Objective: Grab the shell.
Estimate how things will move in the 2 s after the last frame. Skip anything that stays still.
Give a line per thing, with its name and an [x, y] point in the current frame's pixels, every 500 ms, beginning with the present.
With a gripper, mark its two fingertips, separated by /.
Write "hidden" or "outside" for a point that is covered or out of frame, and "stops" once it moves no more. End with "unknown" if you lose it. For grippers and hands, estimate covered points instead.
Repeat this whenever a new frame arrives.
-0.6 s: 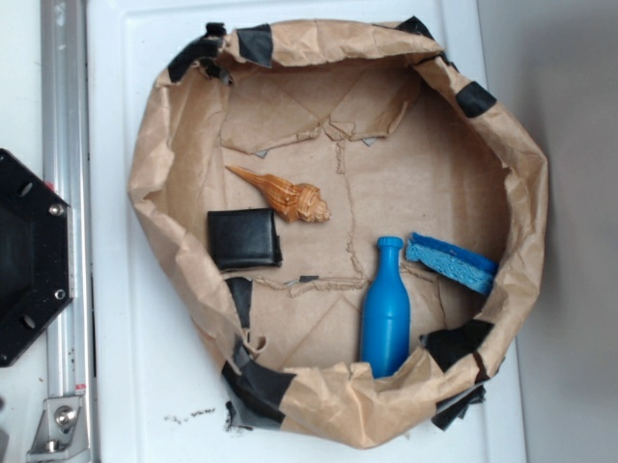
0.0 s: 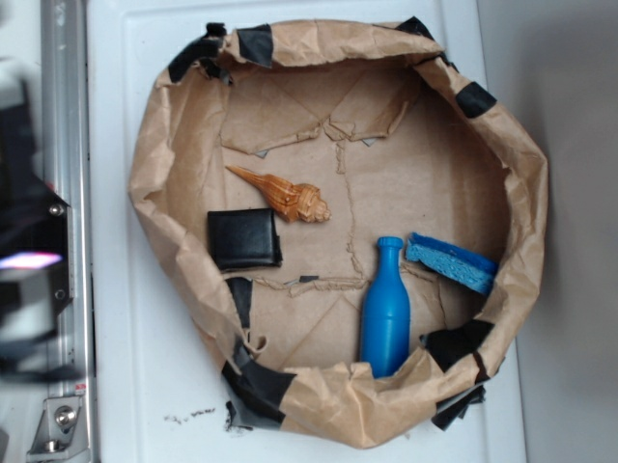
orange spiral seashell: [287, 196] [287, 196] [287, 196] [287, 182] [288, 160]
black robot gripper: outside [188, 169]/[280, 171] [269, 182]/[343, 187] [276, 177]/[333, 183] [282, 154]/[330, 162]

